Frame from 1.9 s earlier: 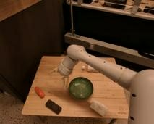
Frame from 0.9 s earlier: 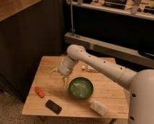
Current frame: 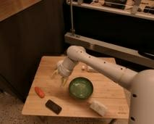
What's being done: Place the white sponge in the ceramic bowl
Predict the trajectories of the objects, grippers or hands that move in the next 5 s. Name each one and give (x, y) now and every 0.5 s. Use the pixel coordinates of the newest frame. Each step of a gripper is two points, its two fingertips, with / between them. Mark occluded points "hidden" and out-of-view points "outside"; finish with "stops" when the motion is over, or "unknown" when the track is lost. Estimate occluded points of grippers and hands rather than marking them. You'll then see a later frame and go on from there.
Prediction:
white paper cup: (62, 68) (60, 69) (58, 70) (58, 71) (58, 70) (59, 70) (61, 69) (63, 68) stops
robot's right gripper: (61, 87)/(51, 77) (61, 87)/(52, 77) (62, 87)/(53, 78) (64, 85)/(59, 79) (67, 84)/(62, 79) (69, 85)/(65, 79) (72, 85)/(68, 79) (75, 87)/(67, 78) (76, 88)/(66, 75) (77, 88)/(66, 75) (78, 87)/(68, 74)

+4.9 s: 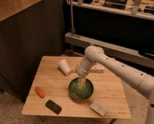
robot's right gripper: (77, 87)/(67, 75) (87, 90)/(80, 75) (93, 95)/(85, 80) (99, 102)/(91, 86) (105, 106)/(98, 89) (101, 105)/(93, 89) (98, 106)/(91, 90) (98, 106)/(90, 90) (101, 110)/(94, 93) (104, 114)/(99, 97) (103, 114)/(98, 97)

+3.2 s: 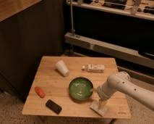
white sponge: (99, 108) (99, 108) (98, 107) (98, 107) (98, 106) (98, 106) (98, 105) (98, 105) (97, 104) stops
robot's right gripper: (98, 106)/(90, 90) (98, 107)/(90, 91) (103, 112)/(97, 95) (105, 115)/(99, 98) (104, 114)/(98, 97) (103, 113)/(97, 96) (103, 112)/(97, 96) (102, 112)/(97, 95) (102, 113)/(96, 97) (101, 111)/(97, 98) (101, 109)/(97, 98)

